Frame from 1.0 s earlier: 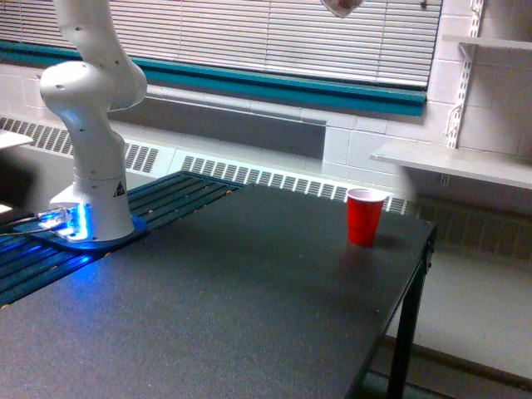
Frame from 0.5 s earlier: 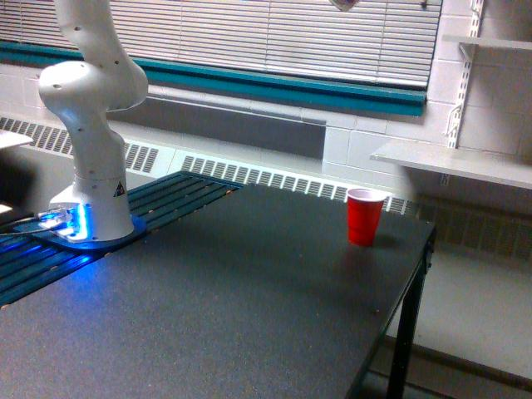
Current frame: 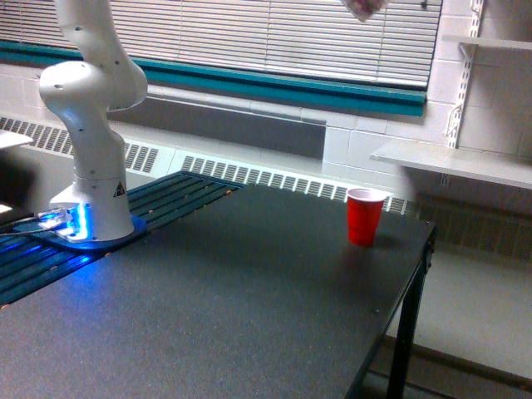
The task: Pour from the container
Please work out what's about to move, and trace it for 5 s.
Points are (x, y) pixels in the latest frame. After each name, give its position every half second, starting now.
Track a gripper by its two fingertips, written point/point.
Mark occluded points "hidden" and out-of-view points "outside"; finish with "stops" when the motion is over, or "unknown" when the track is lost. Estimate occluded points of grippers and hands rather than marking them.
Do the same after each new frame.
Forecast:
clear plastic cup: (370, 0) (412, 27) (405, 58) (385, 79) (366, 96) (362, 109) (357, 122) (352, 131) (346, 137) (341, 143) (341, 148)
red and white beads: (364, 6) (396, 46) (387, 76) (368, 94) (349, 107) (346, 120) (342, 132) (338, 140) (334, 144) (330, 149) (330, 152)
gripper: outside (412, 26)/(413, 26) (407, 66)/(407, 66) (381, 85)/(380, 85) (362, 104)/(362, 103) (355, 122)/(355, 121) (352, 134)/(352, 132) (348, 137)/(347, 135) (340, 140)/(340, 139) (336, 147)/(335, 145) (337, 151)/(337, 150)

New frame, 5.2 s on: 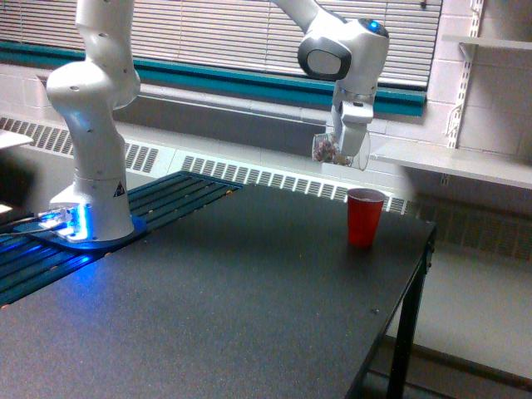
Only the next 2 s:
red and white beads: (331, 154) (333, 159) (341, 164) (362, 180) hidden

